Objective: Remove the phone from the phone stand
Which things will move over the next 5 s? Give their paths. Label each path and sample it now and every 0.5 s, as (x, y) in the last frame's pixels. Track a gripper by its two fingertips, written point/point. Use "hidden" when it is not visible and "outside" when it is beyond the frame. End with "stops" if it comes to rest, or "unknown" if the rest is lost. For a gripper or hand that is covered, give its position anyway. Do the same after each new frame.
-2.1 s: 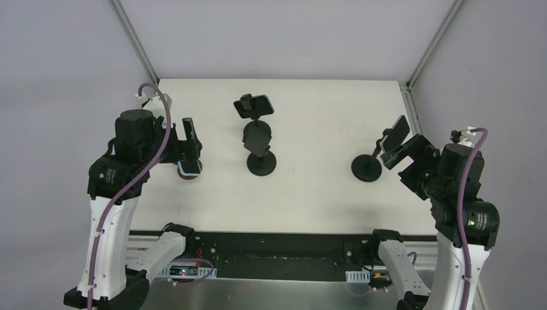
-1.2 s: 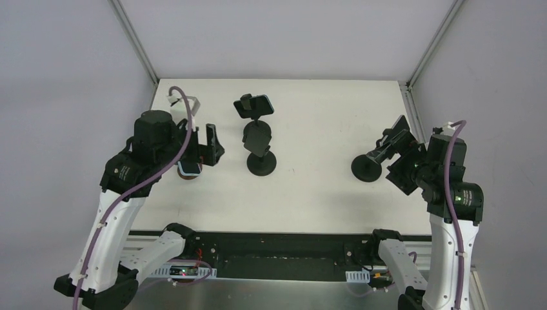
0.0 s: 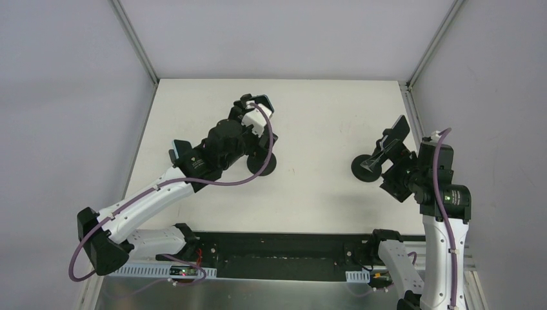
black phone: (257, 140) hidden hidden hidden (274, 170) (275, 187) (279, 185) (280, 181) stops
black round-base phone stand: (260, 154) (260, 154) (262, 157) (267, 162) (283, 184) (287, 200) stops
robot's left gripper: (249, 122)/(271, 139) (254, 124)/(275, 140) (254, 126)/(271, 138) (264, 133)/(280, 146) (284, 158)/(293, 176) (288, 180)/(288, 202) (292, 181)/(286, 204) (295, 180)/(287, 202) (296, 177)/(289, 199) stops
robot's right gripper: (364, 163)/(382, 184) (363, 164)/(381, 184) (363, 164)/(381, 184) (363, 164)/(381, 184) (362, 166)/(380, 186) (359, 166)/(376, 185) (357, 168)/(374, 187) (352, 167)/(368, 184) (326, 177)/(339, 174) (311, 168)/(330, 162) (299, 198)/(309, 179)

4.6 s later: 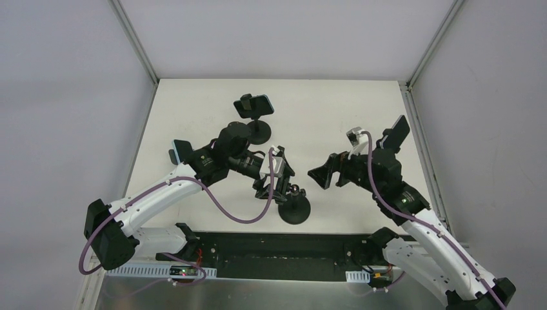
robot's right gripper: (308, 172)/(326, 163) (297, 200)/(306, 180) (287, 199)/(292, 182) (286, 192)/(288, 185) (286, 192)/(288, 185) (286, 192)/(288, 185) (286, 192)/(288, 185) (285, 190)/(288, 183) (286, 189)/(289, 182) stops

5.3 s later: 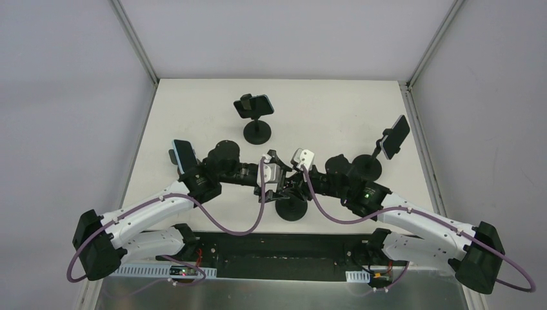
black phone: (280, 179) (279, 179) (278, 178) (274, 178) (271, 173) (268, 168) (266, 167) (264, 165) (260, 166) (254, 172) (252, 182)
black round-base phone stand: (290, 194) (290, 192) (290, 192) (290, 191) (290, 186) (290, 183) (289, 186) (292, 190) (301, 184) (305, 180) (304, 179)
robot's left gripper: (293, 177)/(291, 199) (286, 173)/(288, 196) (287, 171)/(290, 192) (281, 167)/(286, 188) (276, 157)/(284, 176) (277, 152)/(284, 170) (274, 153)/(281, 171) (270, 150)/(277, 167) (265, 153)/(275, 167) (248, 162)/(263, 168) (247, 173)/(264, 176)
robot's right gripper: (285, 185)/(288, 178) (284, 182)/(288, 175) (285, 181)/(288, 174) (285, 180)/(289, 173) (286, 175)/(291, 168) (288, 171)/(293, 166) (285, 177)/(289, 171) (288, 183)/(291, 176) (300, 173)/(306, 167) (305, 168)/(311, 164) (305, 167)/(312, 163)

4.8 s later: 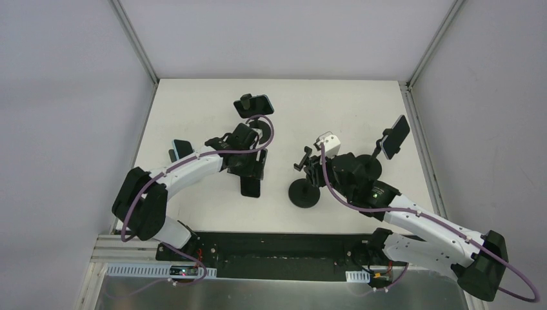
black phone: (251, 180) (254, 187) (252, 189) stops
black round-base phone stand: (304, 179) (304, 179) (304, 179) (304, 179) (306, 174) (317, 151) (325, 126) (319, 121) stops
robot's left gripper: (246, 173)/(262, 176) (248, 176)/(265, 180) (245, 182)/(261, 185) (243, 181)/(263, 184) (239, 178)/(262, 182) (241, 170)/(264, 173) (226, 160)/(250, 164) (215, 160)/(240, 164) (213, 159)/(238, 164) (211, 158)/(237, 164) (209, 159)/(234, 168)
robot's right gripper: (305, 167)/(312, 163) (305, 167)/(312, 163) (305, 167)/(312, 164) (305, 167)/(312, 164) (307, 165)/(314, 162) (322, 131)/(330, 131) (330, 107)/(337, 107) (316, 106)/(339, 107) (330, 101)/(356, 106) (386, 115)/(407, 137) (406, 122)/(416, 149)

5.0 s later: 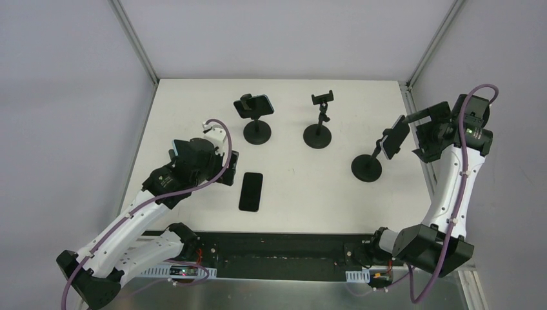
black round-base phone stand: (373, 158) (373, 158) (373, 158) (373, 158) (369, 158) (344, 149) (337, 154) (339, 157) stops
silver-edged phone: (396, 137) (396, 137) (396, 137) (395, 137) (391, 138) (354, 139) (345, 143) (350, 143) (353, 142) stops
robot's left gripper: (209, 160)/(234, 169) (208, 162)/(233, 172) (208, 162)/(233, 172) (209, 162)/(233, 172) (212, 164)/(235, 175) (233, 156)/(252, 170) (249, 161)/(266, 175) (269, 162)/(284, 179) (274, 156)/(289, 174) stops
robot's right gripper: (406, 122)/(416, 149) (401, 121)/(411, 146) (394, 120)/(404, 144) (390, 121)/(399, 143) (388, 123)/(395, 142) (353, 122)/(362, 137) (343, 126)/(353, 140) (344, 129)/(355, 144) (350, 125)/(362, 140) stops

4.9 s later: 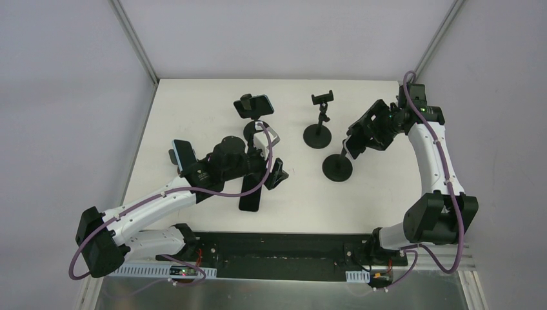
black round-base phone stand: (342, 158) (331, 158) (303, 168) (287, 175) (280, 181) (274, 185) (271, 191) (272, 194) (277, 196) (284, 196) (290, 197)
silver-edged phone: (358, 140) (350, 144) (325, 150) (311, 154) (304, 157) (301, 160) (304, 167) (305, 170) stops
robot's left gripper: (273, 155)/(289, 173) (273, 155)/(287, 174) (288, 161)/(295, 186) (295, 160)/(301, 180) (297, 161)/(300, 173) (294, 168)/(295, 171) (297, 178)/(297, 181) (297, 185)/(298, 188) (298, 185)/(298, 188) (292, 175)/(294, 196) (294, 172)/(297, 192)
robot's right gripper: (352, 128)/(364, 143) (338, 132)/(352, 144) (311, 140)/(324, 150) (294, 148)/(306, 158) (289, 151)/(300, 161) (286, 152)/(296, 161) (294, 163)/(298, 161) (295, 180)/(295, 158) (293, 182)/(292, 155) (292, 180)/(294, 155) (293, 183)/(295, 159)

